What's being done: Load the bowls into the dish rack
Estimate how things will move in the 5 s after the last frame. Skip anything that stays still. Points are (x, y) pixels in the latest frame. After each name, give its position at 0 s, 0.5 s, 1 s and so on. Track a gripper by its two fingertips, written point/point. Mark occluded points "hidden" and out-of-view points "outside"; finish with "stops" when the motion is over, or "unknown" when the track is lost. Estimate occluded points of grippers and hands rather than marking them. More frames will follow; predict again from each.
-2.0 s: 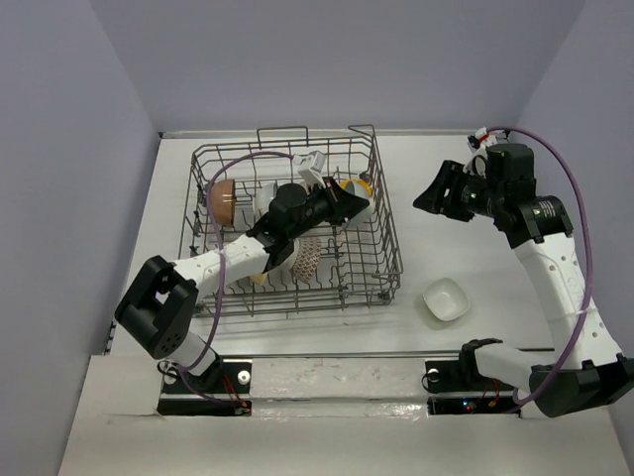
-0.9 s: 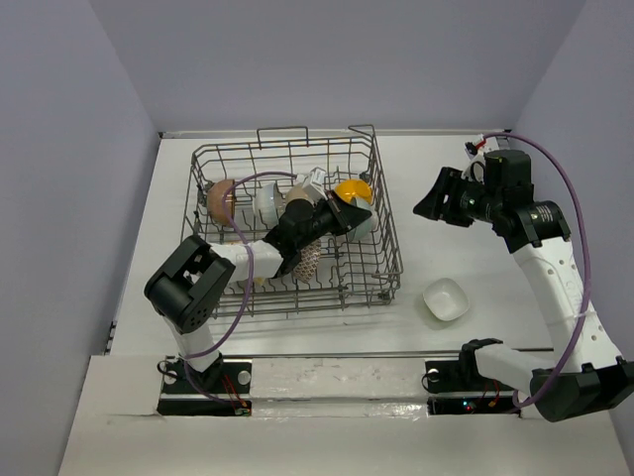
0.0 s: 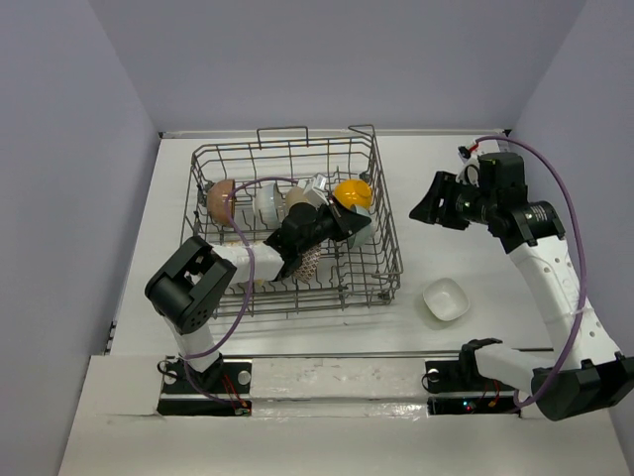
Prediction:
robot's left gripper: (368, 218)/(368, 218) (368, 218)/(368, 218) (368, 218)/(368, 218) (369, 218)/(369, 218) (367, 217)/(368, 217) (360, 213)/(364, 212) (353, 220)/(364, 217) (355, 219)/(369, 218) (361, 217)/(376, 218) (363, 222)/(377, 223) (375, 222)/(375, 222)
robot's right gripper: (409, 214)/(424, 217) (393, 212)/(410, 213) (381, 218)/(399, 218) (385, 221)/(398, 221) (386, 220)/(389, 220) stops

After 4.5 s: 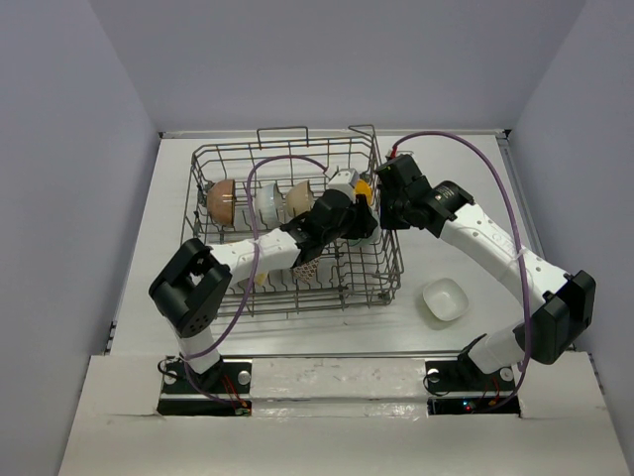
robot's left gripper: (363, 222)/(377, 223) (375, 222)/(375, 222) (365, 222)/(365, 222) (357, 221)/(357, 221) (354, 219)/(354, 219) (353, 219)/(353, 219) (351, 218)/(351, 218) (349, 219)/(349, 219) (344, 220)/(346, 219) (343, 220)/(345, 219) (337, 221)/(340, 220)

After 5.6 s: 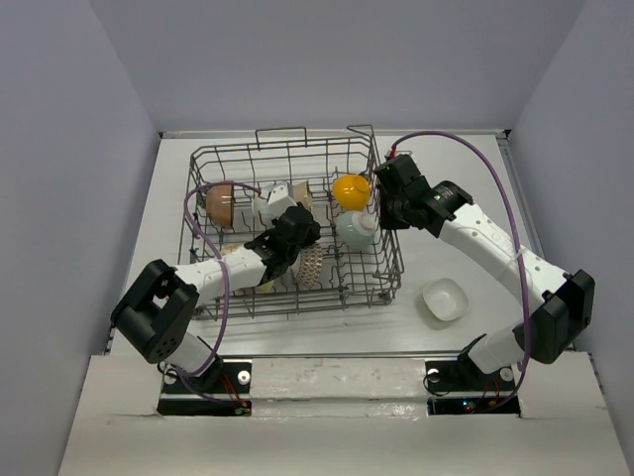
pale blue-green bowl: (356, 229) (356, 229) (356, 229) (354, 218) (347, 198) stops
wire dish rack with bowls: (291, 225) (291, 225) (291, 225) (291, 216) (284, 194) stops
robot's left gripper: (311, 228)/(317, 226) (312, 228)/(323, 226) (310, 213)/(324, 212) (297, 204)/(312, 202) (294, 212)/(310, 210) (291, 213)/(310, 211) (286, 213)/(305, 211) (284, 219)/(303, 218) (281, 221)/(300, 220) stops
robot's right gripper: (385, 220)/(387, 220) (386, 220)/(389, 220) (387, 219)/(389, 219) (384, 205)/(386, 205) (376, 180)/(379, 180) (368, 155)/(391, 156) (423, 175)/(449, 182) (436, 281)/(457, 292) (432, 300)/(453, 312) (419, 300)/(439, 311) (420, 299)/(434, 306)

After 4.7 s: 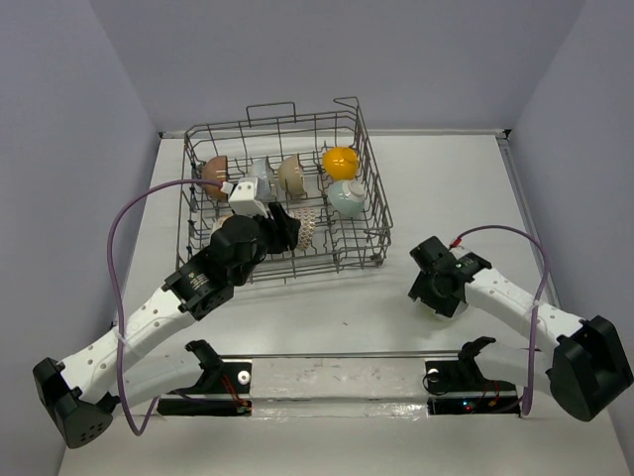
square green bowl with white interior: (446, 299) (446, 300) (448, 294) (445, 281) (440, 274) (440, 274) (440, 269) (441, 258) (444, 224) (447, 173) (446, 175)
robot's left gripper: (279, 221)/(299, 221) (278, 221)/(298, 221) (277, 222)/(298, 221) (277, 224)/(297, 223) (277, 226)/(297, 226) (277, 226)/(297, 226) (277, 226)/(297, 226) (277, 226)/(297, 226) (287, 224)/(307, 225) (344, 207)/(368, 218) (416, 213)/(434, 233)
robot's right gripper: (417, 299)/(436, 310) (422, 296)/(430, 300) (431, 285)/(433, 286) (425, 262)/(428, 264) (418, 246)/(429, 252) (446, 262)/(460, 271) (453, 279)/(467, 291) (451, 277)/(451, 278) (463, 240)/(464, 240) (465, 183)/(466, 184) (466, 187)/(468, 188)

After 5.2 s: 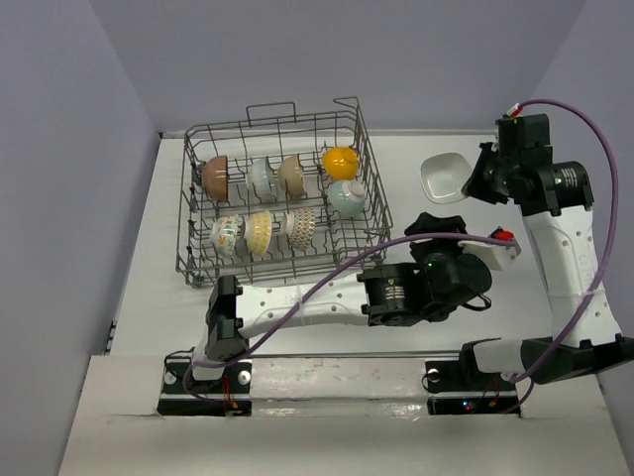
square green bowl with white interior: (447, 178) (444, 173) (443, 169) (444, 169) (442, 170) (440, 173) (435, 175) (429, 181) (415, 173) (364, 151) (330, 169)
robot's left gripper: (425, 213)/(439, 234) (446, 192)/(457, 215) (433, 174)/(445, 199) (436, 182)/(447, 207) (440, 188)/(446, 201) (445, 199)/(446, 202) (444, 201)/(445, 204) (441, 209)/(441, 209) (427, 201)/(427, 202) (377, 172)/(378, 173) (345, 190)/(345, 190)
robot's right gripper: (466, 189)/(467, 189) (461, 187)/(463, 187) (459, 182)/(461, 182) (459, 182)/(461, 182) (457, 183)/(459, 183) (457, 184)/(459, 184) (453, 182)/(458, 184) (450, 170)/(467, 177) (468, 148)/(486, 157) (473, 155)/(490, 165) (434, 186)/(451, 193)

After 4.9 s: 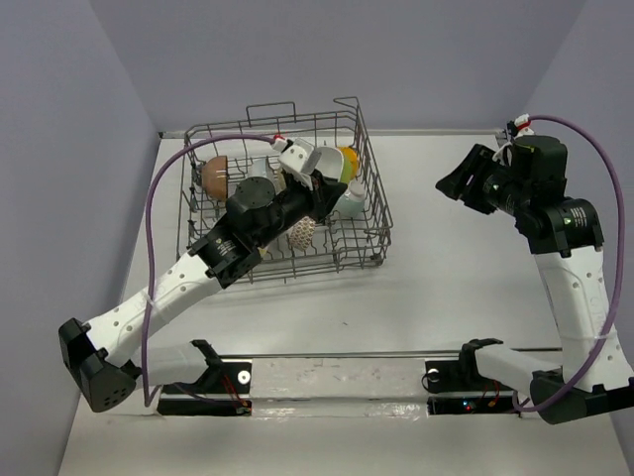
square green bowl with white interior: (330, 166) (332, 187) (341, 195) (349, 200) (354, 205) (357, 209) (359, 211) (359, 211) (359, 213) stops
robot's left gripper: (345, 183)/(345, 183) (340, 197)/(340, 197) (349, 192)/(349, 192) (356, 199)/(356, 199) (361, 201)/(361, 201) (363, 205)/(363, 205) (363, 206)/(364, 206) (364, 206)/(364, 205) (364, 206)/(364, 206) (362, 209)/(362, 209) (358, 210)/(358, 210)
robot's right gripper: (437, 184)/(453, 191) (426, 204)/(441, 209) (423, 210)/(438, 215) (422, 216)/(437, 221) (421, 214)/(436, 219) (417, 212)/(431, 217) (407, 199)/(421, 203) (383, 191)/(398, 193) (380, 201)/(389, 202) (380, 201)/(384, 201) (379, 201)/(381, 201)

